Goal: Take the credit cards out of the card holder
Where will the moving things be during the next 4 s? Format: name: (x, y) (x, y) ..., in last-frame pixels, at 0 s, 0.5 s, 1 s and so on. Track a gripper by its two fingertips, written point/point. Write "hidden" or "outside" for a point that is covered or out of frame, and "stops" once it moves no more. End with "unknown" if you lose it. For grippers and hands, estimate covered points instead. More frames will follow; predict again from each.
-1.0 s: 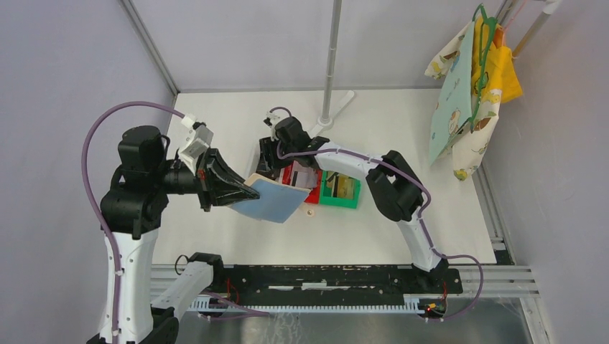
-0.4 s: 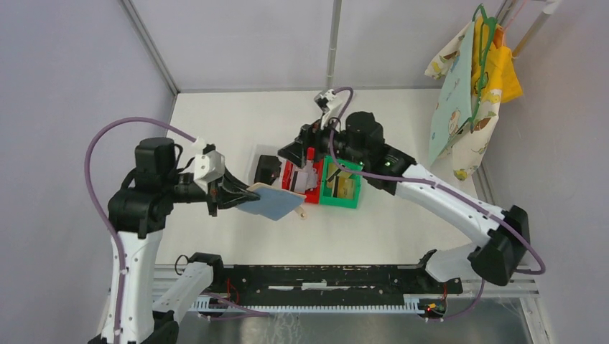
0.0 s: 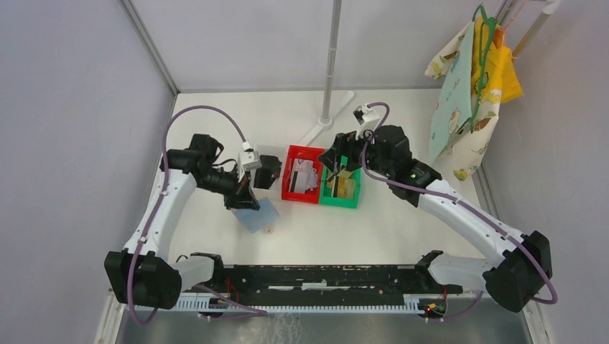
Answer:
tan and blue card holder: (256, 215) (247, 213) (241, 211) stops
robot's left gripper: (260, 206)/(260, 206) (244, 203)/(244, 203) (246, 201)/(250, 213) (220, 170)/(238, 185) (204, 173)/(224, 172) (208, 165)/(229, 163) (217, 163)/(241, 163) (208, 165)/(232, 161) (207, 165)/(232, 162)
robot's right gripper: (319, 157)/(337, 150) (339, 156)/(360, 152) (355, 152)/(380, 152) (387, 159)/(415, 165) (418, 179)/(445, 188) (424, 180)/(452, 189) (415, 170)/(444, 173) (415, 172)/(443, 173) (413, 167)/(442, 168)

